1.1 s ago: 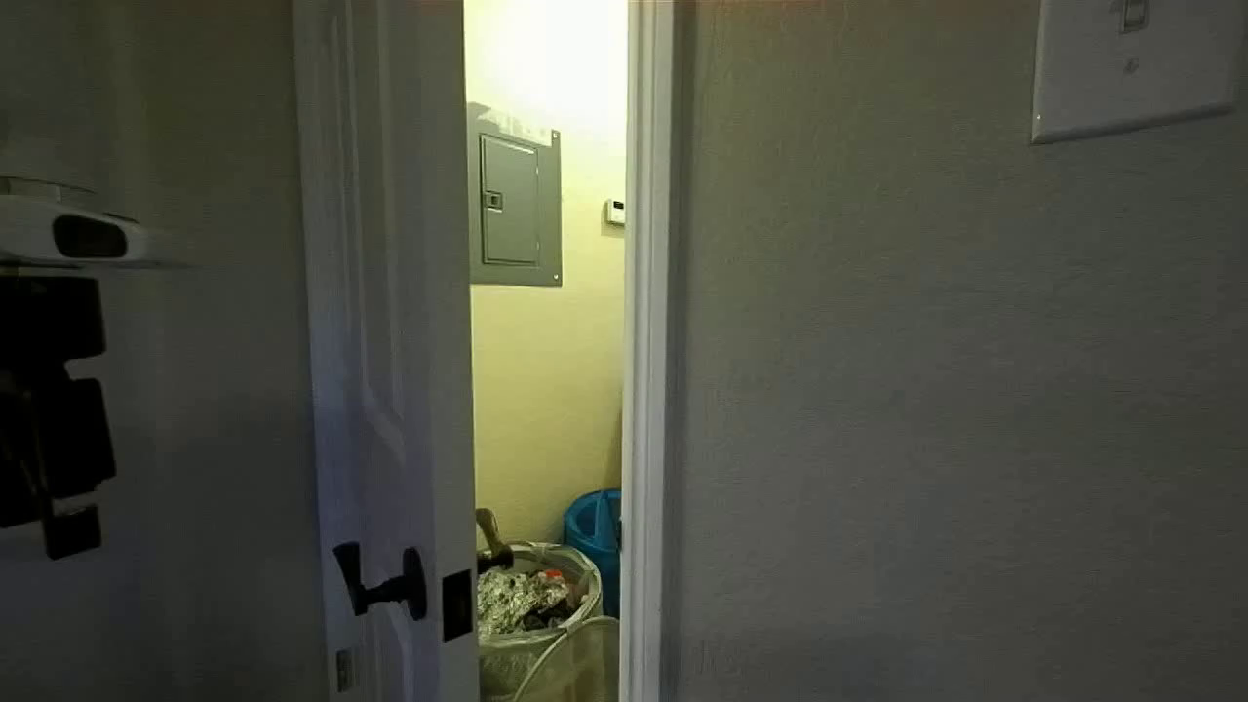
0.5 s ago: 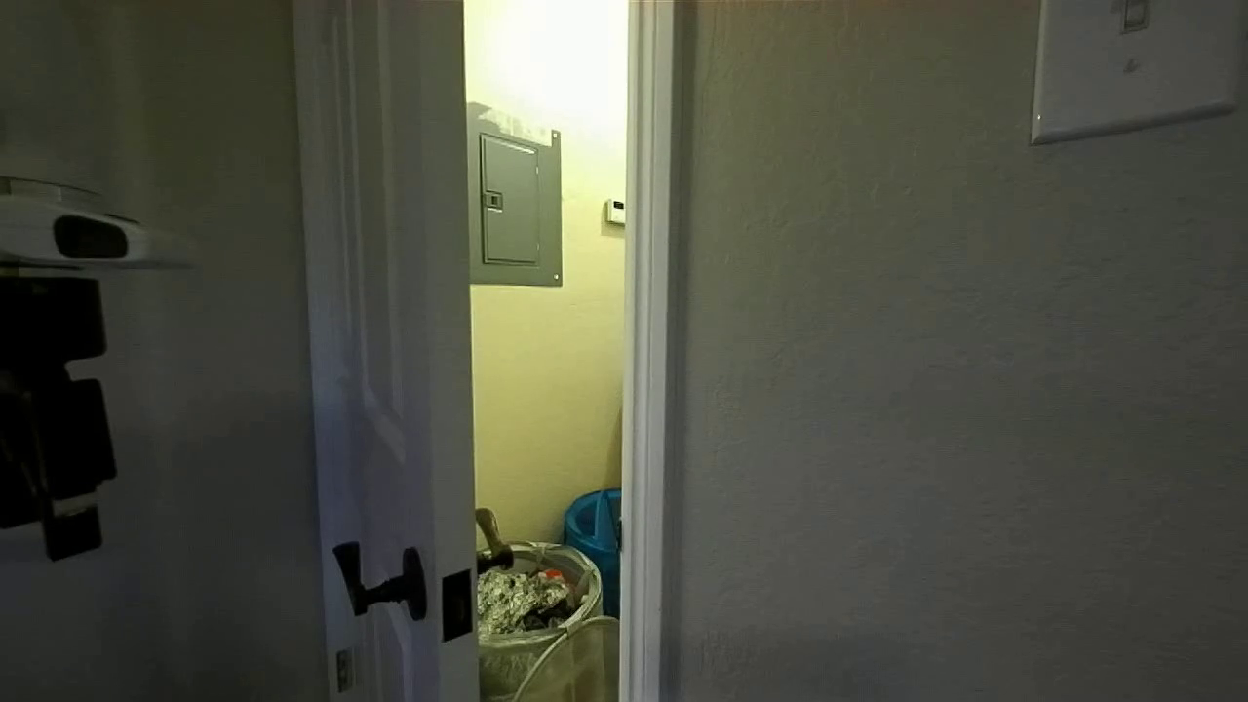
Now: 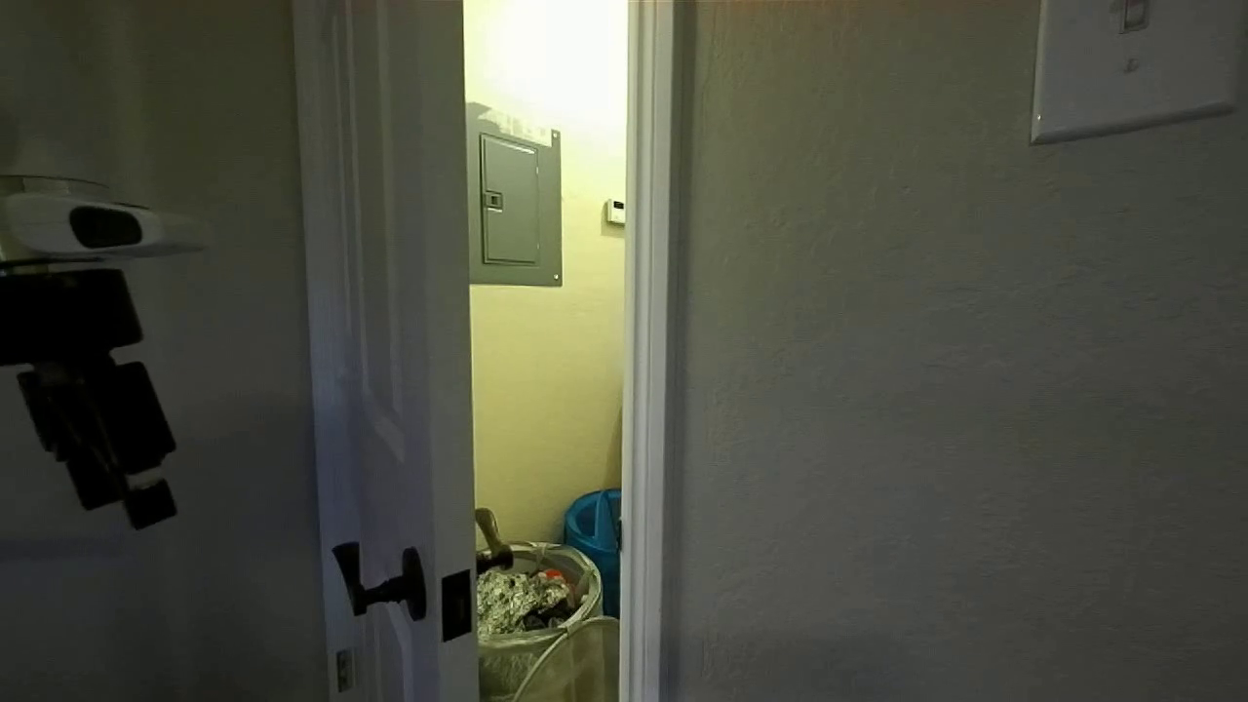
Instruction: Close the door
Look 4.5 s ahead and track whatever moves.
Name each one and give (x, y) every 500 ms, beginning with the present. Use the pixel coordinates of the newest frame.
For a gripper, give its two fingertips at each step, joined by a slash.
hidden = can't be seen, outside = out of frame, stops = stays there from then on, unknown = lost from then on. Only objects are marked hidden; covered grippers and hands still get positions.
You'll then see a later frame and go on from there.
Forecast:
white paneled door: (404, 351) (404, 351) (404, 351) (412, 351) (436, 351) (460, 350) (475, 349) stops
gripper: (158, 518)/(109, 503) (262, 484)/(235, 480) (355, 465)/(350, 465) (422, 453)/(419, 453) (483, 438)/(481, 438) (527, 421)/(525, 421) (556, 413)/(553, 413) (572, 416)/(570, 417) (582, 415)/(579, 415) (551, 439)/(545, 440)

